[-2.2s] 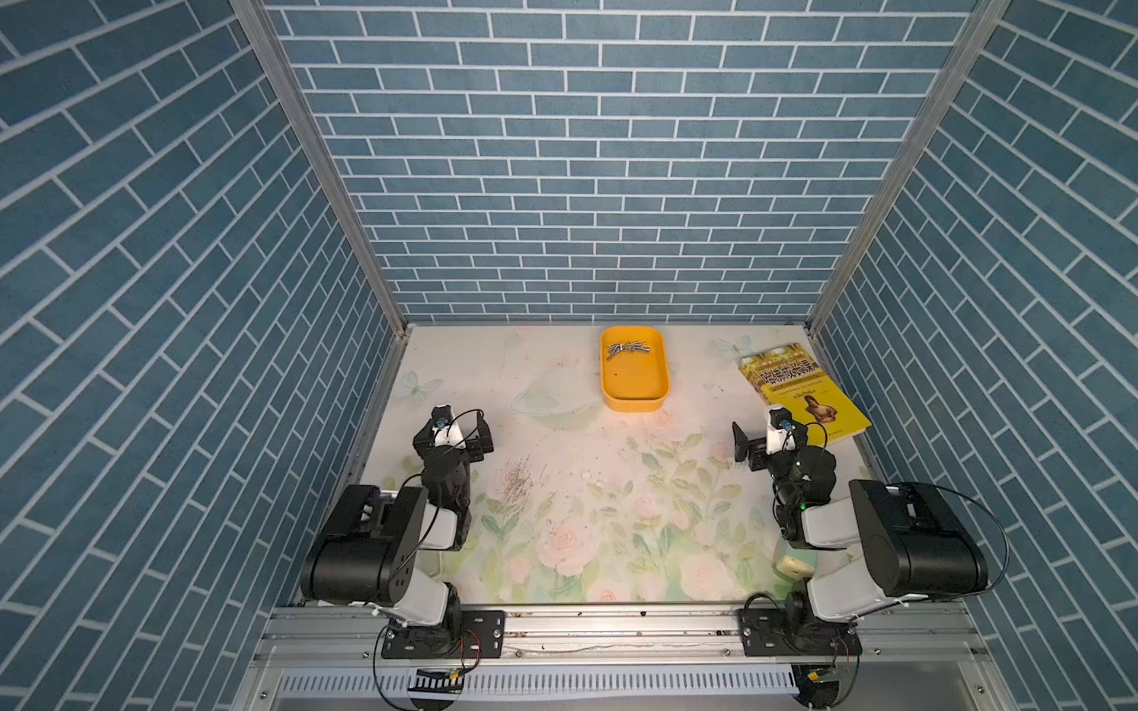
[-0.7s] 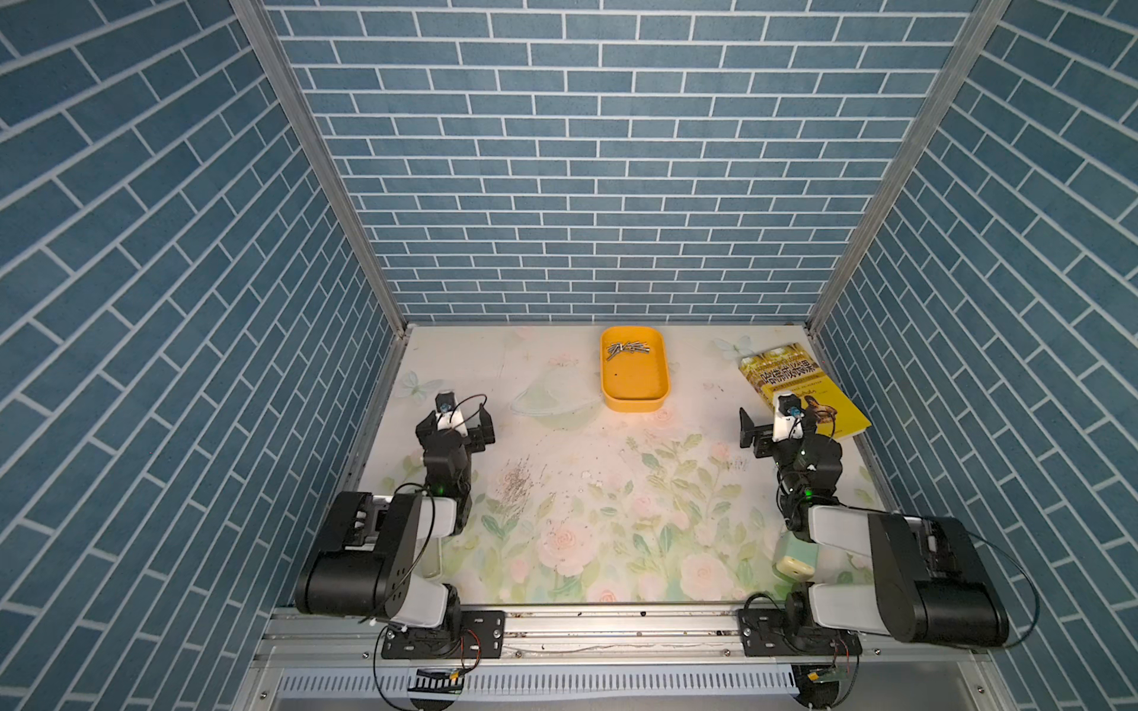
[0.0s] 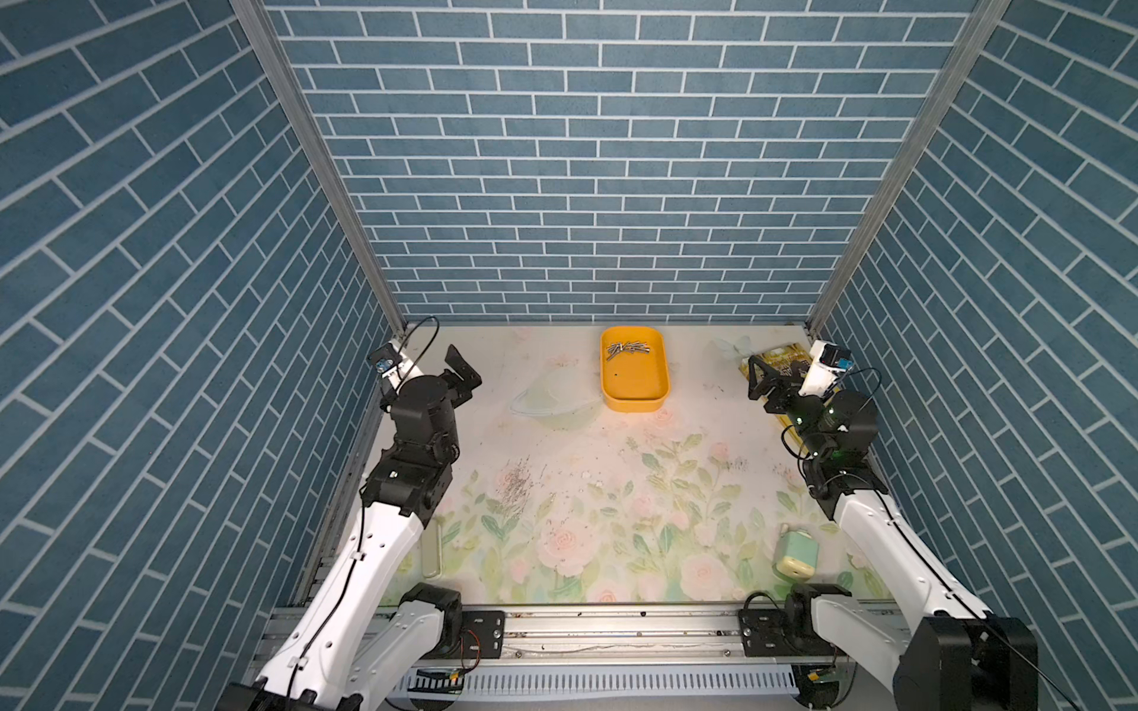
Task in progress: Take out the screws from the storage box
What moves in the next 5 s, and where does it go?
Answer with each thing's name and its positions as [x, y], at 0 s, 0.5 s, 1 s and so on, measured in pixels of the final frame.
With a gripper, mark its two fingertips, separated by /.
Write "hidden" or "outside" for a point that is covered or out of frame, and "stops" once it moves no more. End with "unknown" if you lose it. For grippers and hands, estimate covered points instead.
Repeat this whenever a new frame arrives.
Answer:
orange storage box: [633, 368] [633, 368] [633, 368] [633, 368] [633, 368] [637, 370] [642, 371] [644, 371] [633, 375] [617, 416] [611, 455]
robot's left gripper: [409, 376]/[455, 348] [429, 384]/[477, 367] [439, 391]/[484, 372] [437, 391]/[482, 371] [442, 387]/[487, 368] [442, 387]/[486, 368] [442, 387]/[486, 368] [440, 389]/[485, 369] [438, 389]/[483, 369] [430, 390]/[476, 369] [428, 396]/[473, 373]
robot's right gripper: [752, 358]/[791, 363] [728, 362]/[753, 361] [655, 363]/[683, 342] [615, 411]/[627, 383] [623, 417]/[632, 390] [628, 422]/[633, 404] [631, 413]/[632, 411] [630, 415]/[630, 413] [619, 417]/[620, 415] [594, 448]/[594, 446] [606, 498]/[606, 496]

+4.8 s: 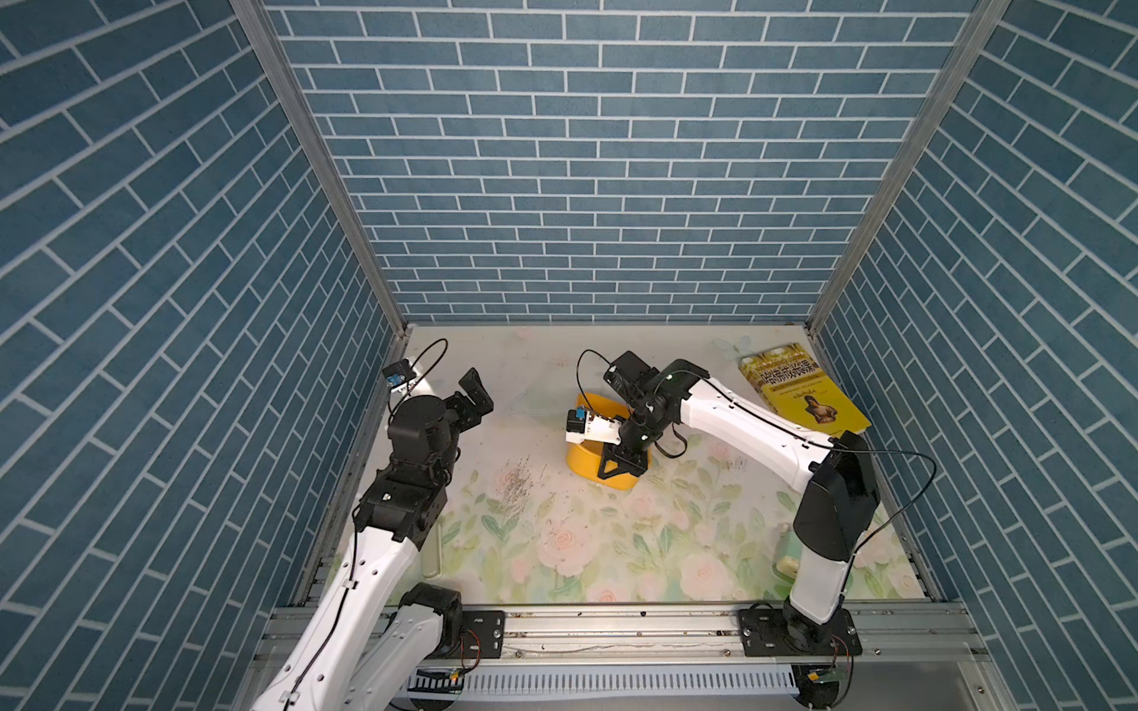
orange storage box: [608, 441] [610, 474] [606, 492] [604, 495] [602, 502] stops
robot's left gripper: [430, 393]/[475, 371] [428, 396]/[474, 374] [428, 396]/[474, 374] [428, 396]/[474, 374] [428, 396]/[474, 374] [436, 390]/[480, 368] [468, 400]/[508, 384] [476, 432]/[519, 424] [472, 420]/[516, 413] stops
robot's right gripper: [601, 477]/[601, 475] [603, 528]/[603, 525] [605, 559]/[605, 556] [602, 572]/[602, 562] [581, 573]/[580, 556] [578, 542]/[580, 520] [581, 501]/[586, 483] [594, 469]/[602, 456] [595, 475]/[600, 468] [595, 477]/[601, 469] [593, 482]/[597, 478]

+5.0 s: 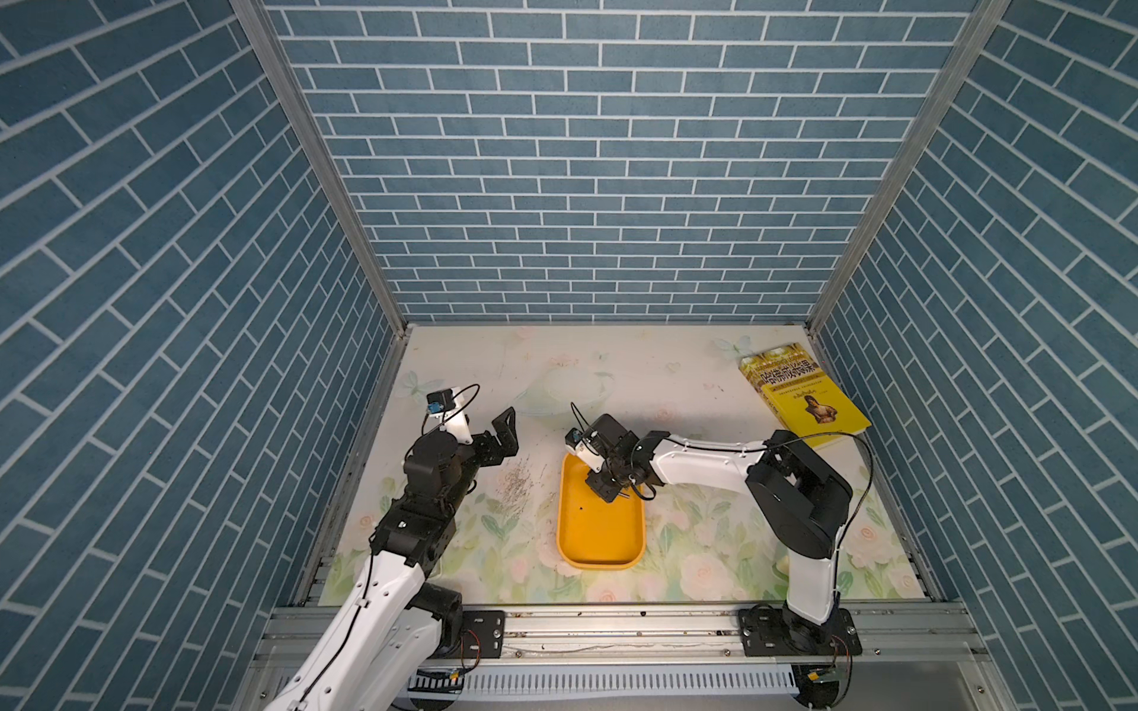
small metal screw: hidden hidden hidden [644, 448] [681, 453] [685, 450] hidden hidden [674, 444] stops
robot's left gripper: [469, 417]/[514, 410] [473, 419]/[517, 415] [482, 420]/[524, 417] [530, 421]/[568, 426] [578, 446]/[613, 456] [580, 466]/[608, 474] [583, 467]/[610, 475] [582, 467]/[607, 475] [584, 473]/[605, 480] [594, 469]/[609, 474] [604, 468]/[606, 469]
robot's right gripper: [593, 482]/[597, 478] [589, 482]/[591, 481] [583, 465]/[584, 464] [641, 439]/[643, 438] [686, 446]/[687, 445] [691, 445]/[693, 445] [675, 447]/[676, 446] [672, 448]/[677, 446] [685, 450]/[698, 444] stops

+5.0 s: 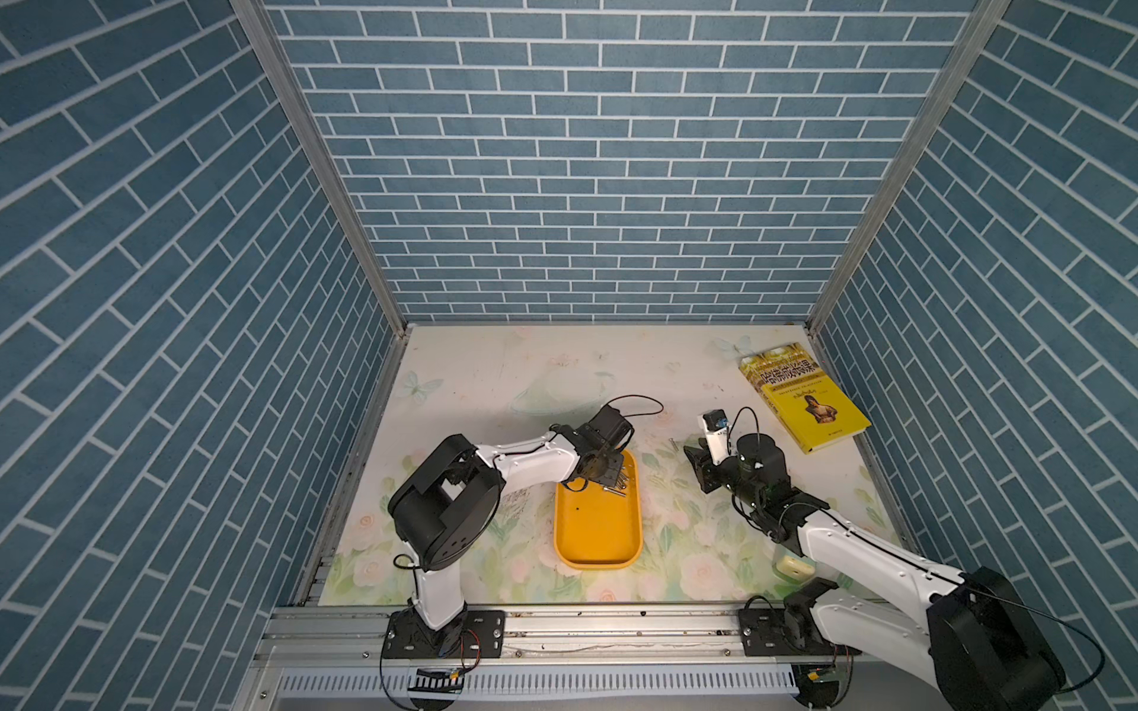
robot's left gripper: [604, 468]/[606, 469] [605, 468]/[607, 468] [591, 454]/[593, 455] [504, 461]/[506, 460] [498, 464]/[500, 464] [486, 466]/[495, 464] stops
robot's right gripper: [685, 448]/[699, 442] [684, 449]/[697, 442] [658, 459]/[668, 449] [606, 483]/[612, 472] [602, 489]/[607, 478] [603, 494]/[608, 484] [604, 493]/[609, 482] [609, 496]/[614, 487] [609, 493]/[612, 488] [625, 472]/[628, 467] [663, 462]/[667, 457]

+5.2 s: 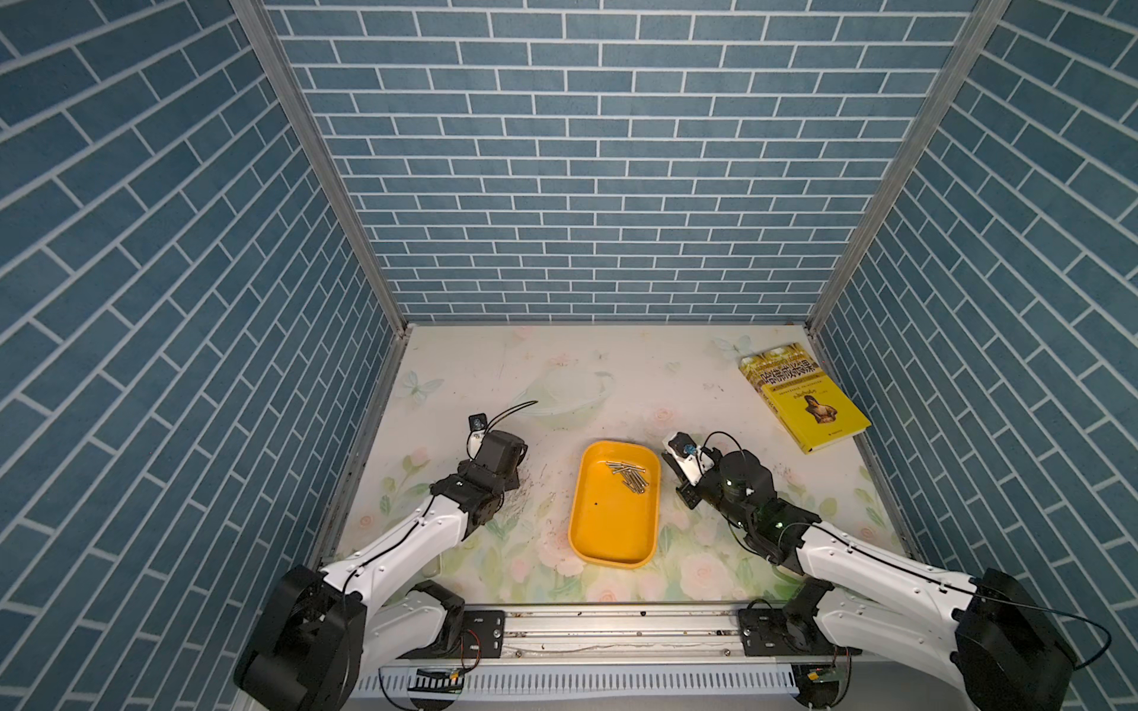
robot's left gripper: [479, 465]/[505, 460] [495, 461]/[524, 458] [533, 462]/[563, 468] [556, 460]/[586, 471] [593, 471]/[618, 486] [611, 473]/[633, 487] [615, 473]/[632, 485] [610, 472]/[626, 483] [609, 469]/[624, 478] [611, 467]/[623, 474] [619, 468]/[623, 470]
robot's right gripper: [665, 454]/[669, 450] [684, 445]/[689, 442] [690, 436]/[694, 433] [694, 432]/[698, 431] [691, 434]/[696, 433] stops

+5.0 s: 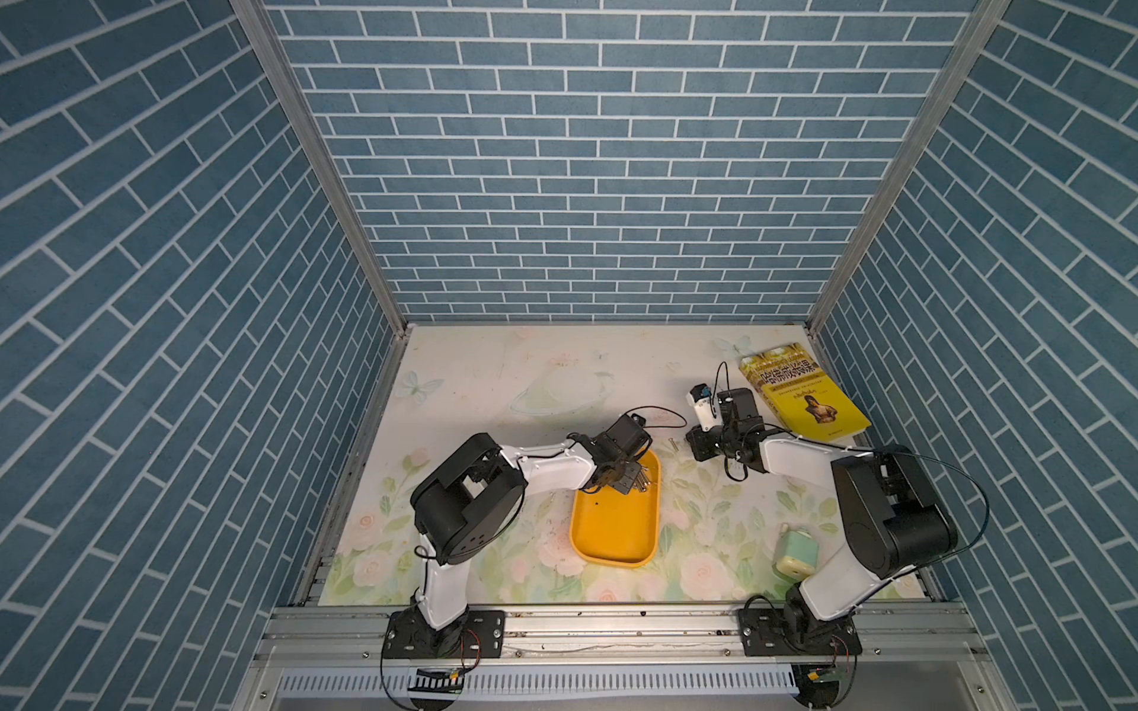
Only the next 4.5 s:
small metal screw: hidden hidden [564, 443] [533, 438] hidden hidden hidden hidden hidden hidden
robot's left gripper: [619, 468]/[623, 470] [618, 463]/[621, 465] [592, 456]/[596, 458] [525, 446]/[529, 446] [515, 466]/[519, 465] [512, 478]/[516, 477] [512, 477]/[516, 476] [509, 476]/[520, 474] [508, 476]/[524, 473] [502, 476]/[529, 471]
robot's right gripper: [687, 437]/[690, 436] [688, 437]/[689, 436] [691, 431]/[697, 428] [657, 451]/[662, 444] [604, 474]/[607, 465] [607, 483]/[610, 475] [613, 486]/[615, 478] [619, 481]/[621, 474] [625, 486]/[627, 479] [626, 486]/[626, 485]

